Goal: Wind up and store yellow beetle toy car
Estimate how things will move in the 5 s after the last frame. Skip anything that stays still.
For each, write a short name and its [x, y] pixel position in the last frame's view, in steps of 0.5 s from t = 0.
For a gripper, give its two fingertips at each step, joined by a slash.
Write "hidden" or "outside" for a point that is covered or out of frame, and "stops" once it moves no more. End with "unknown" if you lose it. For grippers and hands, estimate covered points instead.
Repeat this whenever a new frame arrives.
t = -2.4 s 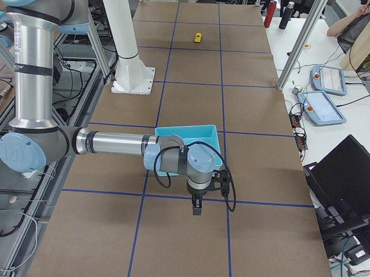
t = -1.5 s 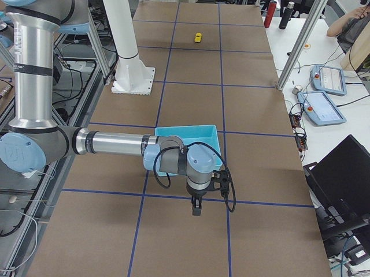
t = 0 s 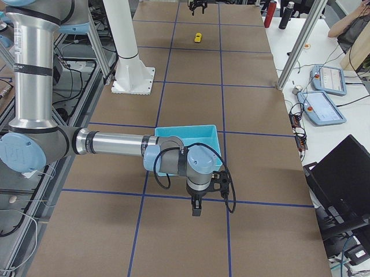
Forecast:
robot's left gripper: [202, 14]/[193, 16] [198, 24]/[188, 25] [195, 27]/[184, 27] [197, 28]/[187, 27] [203, 28]/[193, 29] [205, 30]/[195, 31] [205, 31]/[194, 32] [203, 32]/[193, 32] [203, 34]/[193, 34] [203, 35]/[193, 35] [201, 37]/[193, 37]

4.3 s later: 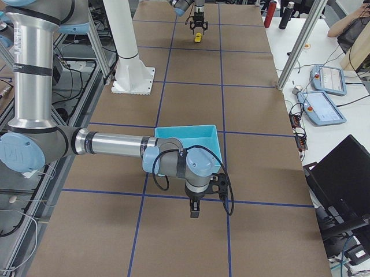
yellow beetle toy car: [198, 38] [197, 38] [197, 38] [199, 38] [198, 44] [196, 45] [194, 46] stops
robot's left gripper: [203, 35]/[193, 35] [201, 36]/[193, 36] [200, 37]/[194, 37] [201, 37]/[196, 37] [201, 44]/[196, 44] [198, 49]/[193, 48] [196, 47]/[191, 47] [194, 45]/[189, 45] [194, 43]/[189, 43] [194, 42]/[189, 41] [196, 41]/[191, 41]

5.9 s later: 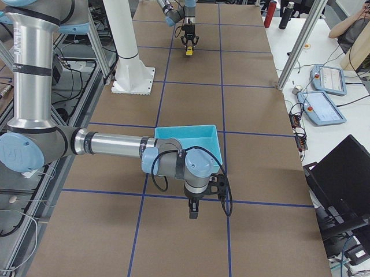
yellow beetle toy car: [189, 51] [188, 51] [187, 51] [186, 49] [186, 49] [186, 49] [187, 50] [183, 70] [178, 95] [175, 111] [173, 116]
robot's left gripper: [192, 50]/[187, 50] [190, 52]/[185, 51] [189, 50]/[184, 50] [189, 49]/[184, 48] [189, 47]/[184, 47] [189, 46]/[184, 46] [192, 43]/[183, 43] [194, 39]/[184, 40] [199, 30]/[189, 31] [204, 15]/[195, 18] outside/[198, 4]
robot's right gripper: [192, 192]/[192, 214] [192, 192]/[192, 213] [193, 191]/[193, 213] [194, 190]/[195, 212] [195, 190]/[195, 212] [195, 190]/[196, 212] [196, 189]/[197, 211] [196, 189]/[197, 211] [196, 189]/[197, 210] [197, 188]/[198, 210] [199, 187]/[200, 209]

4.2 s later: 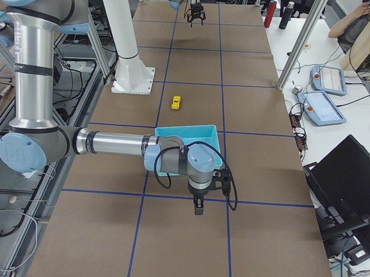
yellow beetle toy car: [176, 103] [174, 115] stops
robot's left gripper: [201, 26]/[191, 28] [204, 9]/[197, 13] outside/[198, 1] outside/[198, 1] outside/[198, 1] outside/[198, 0] outside outside stops
robot's right gripper: [196, 189]/[197, 210] [197, 188]/[198, 210] [200, 187]/[202, 208] [207, 176]/[211, 196] [216, 161]/[224, 179] [221, 152]/[231, 169] [220, 138]/[232, 152] [210, 111]/[224, 122] [189, 94]/[203, 101] [167, 99]/[181, 102] [163, 107]/[177, 108]

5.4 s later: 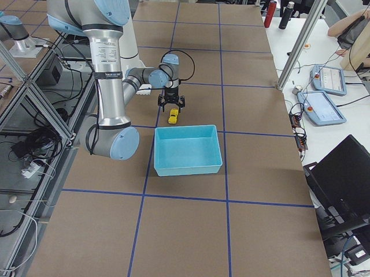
yellow beetle toy car: [173, 116] [173, 116] [173, 116] [173, 116] [176, 115] [182, 112] [188, 118] [195, 131] [194, 141] [191, 149] [189, 155]
robot's right gripper: [165, 112]/[179, 113] [168, 117]/[182, 117] [167, 117]/[181, 118] [168, 120]/[182, 120] [172, 120]/[182, 120] [177, 115]/[185, 115] [188, 115]/[197, 116] [192, 130]/[201, 133] [188, 146]/[196, 151] [186, 143]/[199, 151] [188, 143]/[203, 153]

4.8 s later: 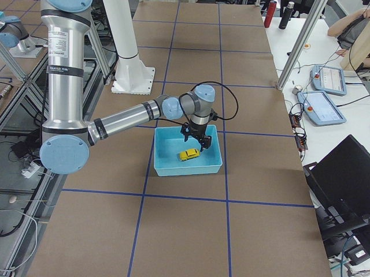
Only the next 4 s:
robot's right gripper: [187, 142]/[201, 151] [194, 154]/[208, 167] [197, 185]/[203, 206] [203, 186]/[199, 207] [205, 186]/[201, 207] [203, 180]/[200, 201] [202, 180]/[199, 201] [200, 182]/[196, 203] [199, 182]/[195, 203]

